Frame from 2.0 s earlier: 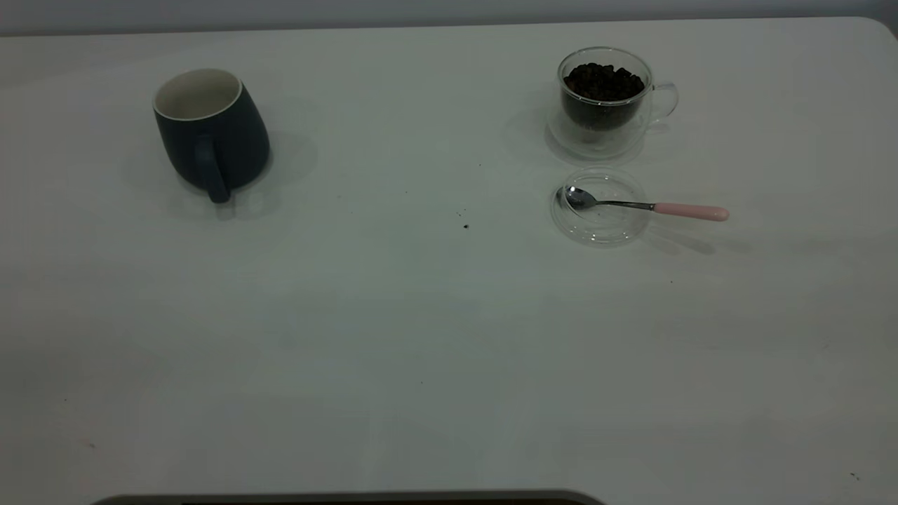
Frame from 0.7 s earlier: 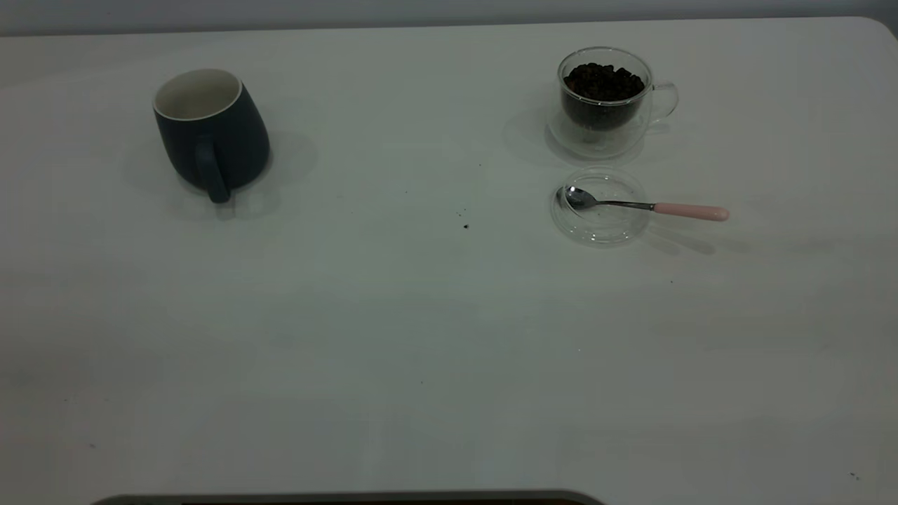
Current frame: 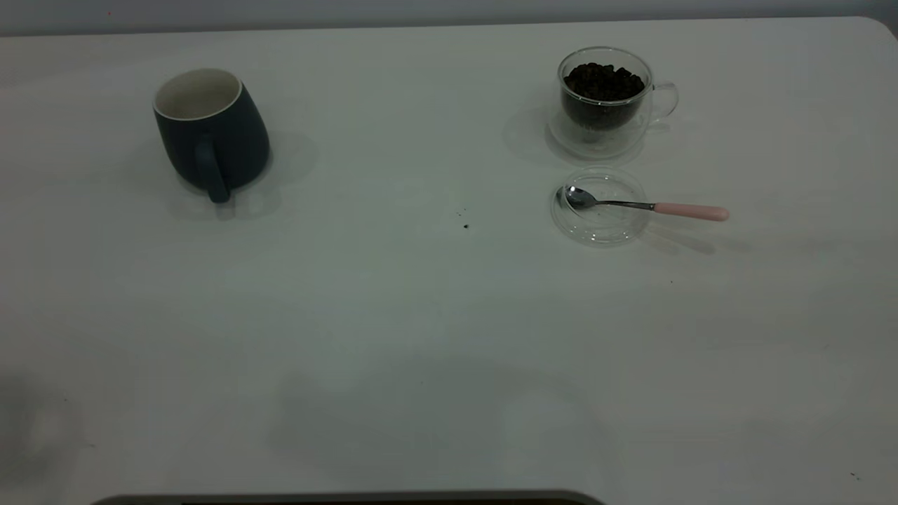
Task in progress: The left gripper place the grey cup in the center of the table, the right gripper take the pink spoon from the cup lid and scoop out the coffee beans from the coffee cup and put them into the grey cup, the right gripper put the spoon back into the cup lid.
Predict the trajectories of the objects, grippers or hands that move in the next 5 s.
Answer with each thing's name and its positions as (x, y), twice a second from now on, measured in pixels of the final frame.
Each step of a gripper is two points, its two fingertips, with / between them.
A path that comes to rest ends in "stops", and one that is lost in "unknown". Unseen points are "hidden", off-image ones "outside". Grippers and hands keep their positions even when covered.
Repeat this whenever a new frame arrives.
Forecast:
dark grey mug: (212, 133) (212, 133) (212, 133) (230, 134) (259, 136) (293, 139) (425, 168) stops
robot's left gripper: outside outside (106, 19)/(127, 58) (111, 84)/(109, 123) (151, 112)/(141, 151) (238, 116)/(222, 155) (378, 139)/(361, 180) (313, 40)/(326, 84) outside outside outside

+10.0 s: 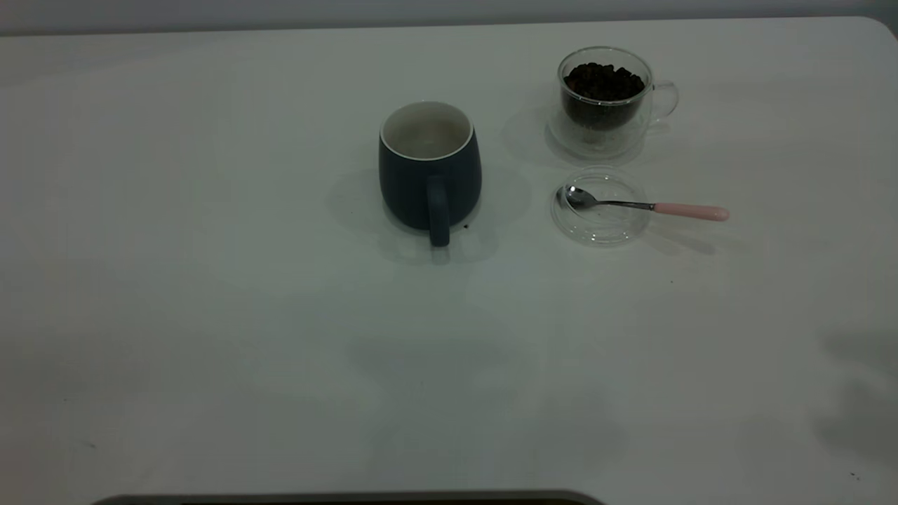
pink-handled spoon: (647, 206) (647, 206) (647, 206) (647, 206) (647, 206) (647, 206) (647, 206) (647, 203) (645, 194) (646, 190) (652, 153)
robot's right gripper: outside (855, 33)/outside (796, 91)/(863, 140) (741, 153)/(784, 213) (716, 213)/(755, 274) (688, 219)/(719, 277) (669, 217)/(693, 265) (671, 215)/(687, 250) (677, 209)/(687, 227) (685, 213)/(689, 221) (699, 178)/(703, 186)

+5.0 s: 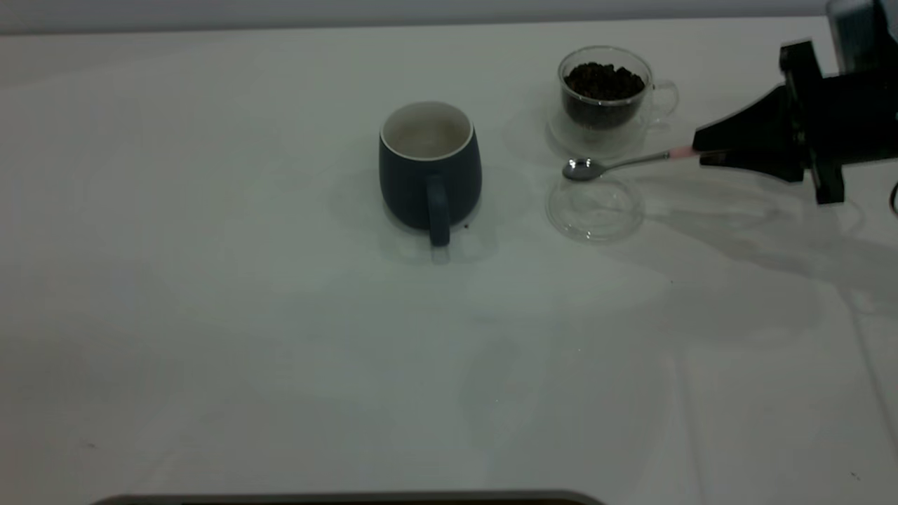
pink-handled spoon: (650, 160) (674, 76) (686, 55) (681, 65) (675, 76) (670, 83) (678, 70) (685, 56) (672, 46) (626, 48) (554, 62)
robot's right gripper: (697, 183)/(701, 191) (728, 95)/(732, 103) (734, 61)/(739, 66) (719, 74)/(724, 79) (718, 83)/(723, 90) (714, 95)/(718, 103) (728, 81)/(731, 90) (729, 73)/(731, 82) (730, 61)/(732, 70) (675, 61)/(677, 70) (608, 73)/(611, 83)

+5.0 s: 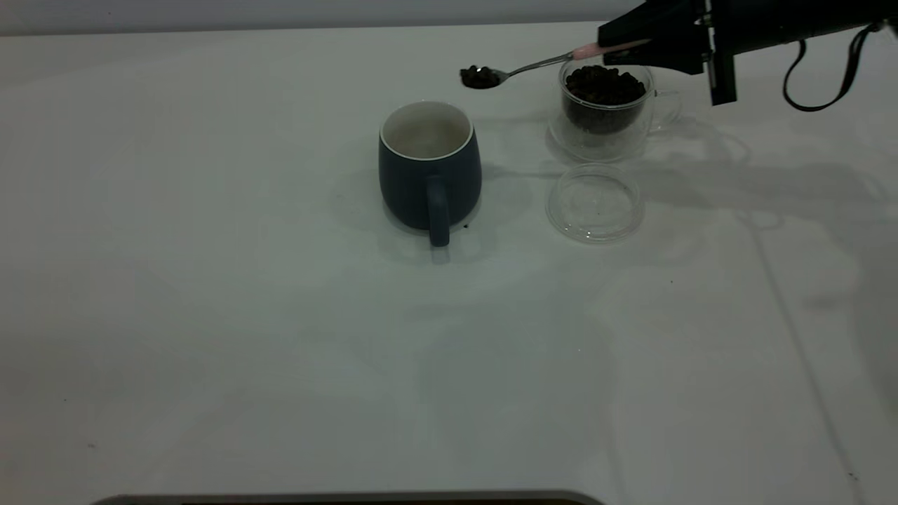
pink-handled spoon: (554, 62) (521, 72) (511, 69) (517, 74) (547, 91) (632, 108) (674, 154) (667, 190) (643, 202) stops
robot's right gripper: (608, 73)/(611, 83) (571, 83)/(574, 92) (563, 79)/(567, 88) (563, 80)/(566, 84) (594, 93)/(597, 98) (689, 127)/(691, 135) (720, 181)/(722, 190) (714, 214)/(716, 223) (687, 227)/(689, 236) (686, 226)/(698, 254) (709, 207)/(727, 251)

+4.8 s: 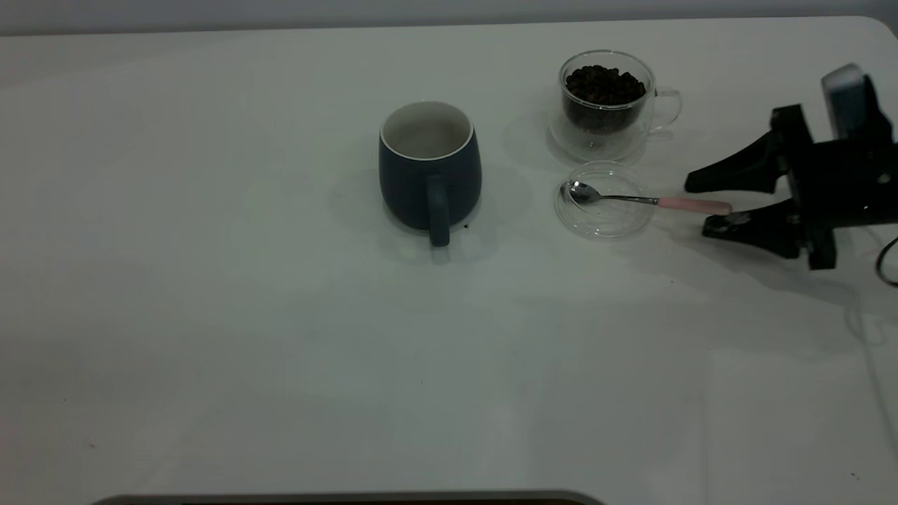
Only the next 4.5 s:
robot's right gripper: (687, 216)/(705, 258) (782, 241)/(818, 281) outside outside outside outside outside outside outside outside

